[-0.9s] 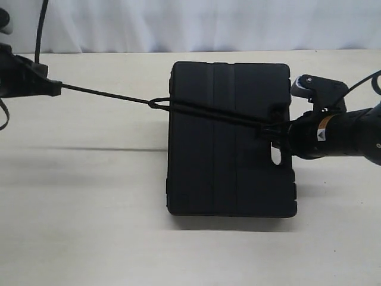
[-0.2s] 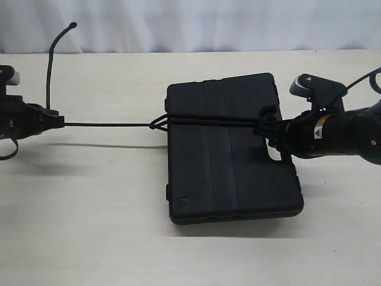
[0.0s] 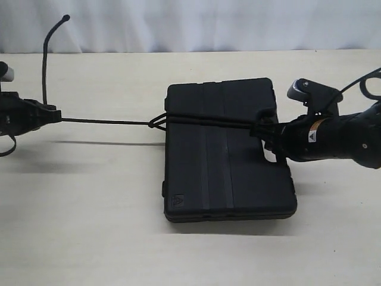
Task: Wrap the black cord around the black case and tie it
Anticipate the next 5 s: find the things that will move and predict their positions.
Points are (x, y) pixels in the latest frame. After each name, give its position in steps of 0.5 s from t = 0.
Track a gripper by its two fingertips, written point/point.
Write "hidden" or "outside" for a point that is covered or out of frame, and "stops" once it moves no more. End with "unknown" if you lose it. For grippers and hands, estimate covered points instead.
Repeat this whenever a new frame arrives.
black plastic case: (227, 151) (199, 142) (198, 124) stops
black cord: (146, 123) (125, 118) (137, 94) stops
robot's left gripper: (49, 112)/(50, 112) (28, 107)/(30, 107) outside/(21, 96) outside/(4, 62) (68, 130)/(68, 130) outside outside (7, 195)/(7, 195) outside outside outside
robot's right gripper: (271, 143)/(282, 146) (243, 134)/(252, 137) (240, 121)/(249, 125) (249, 117)/(280, 120) (336, 149)/(340, 149) (379, 124)/outside outside (377, 199)/(380, 198) outside stops

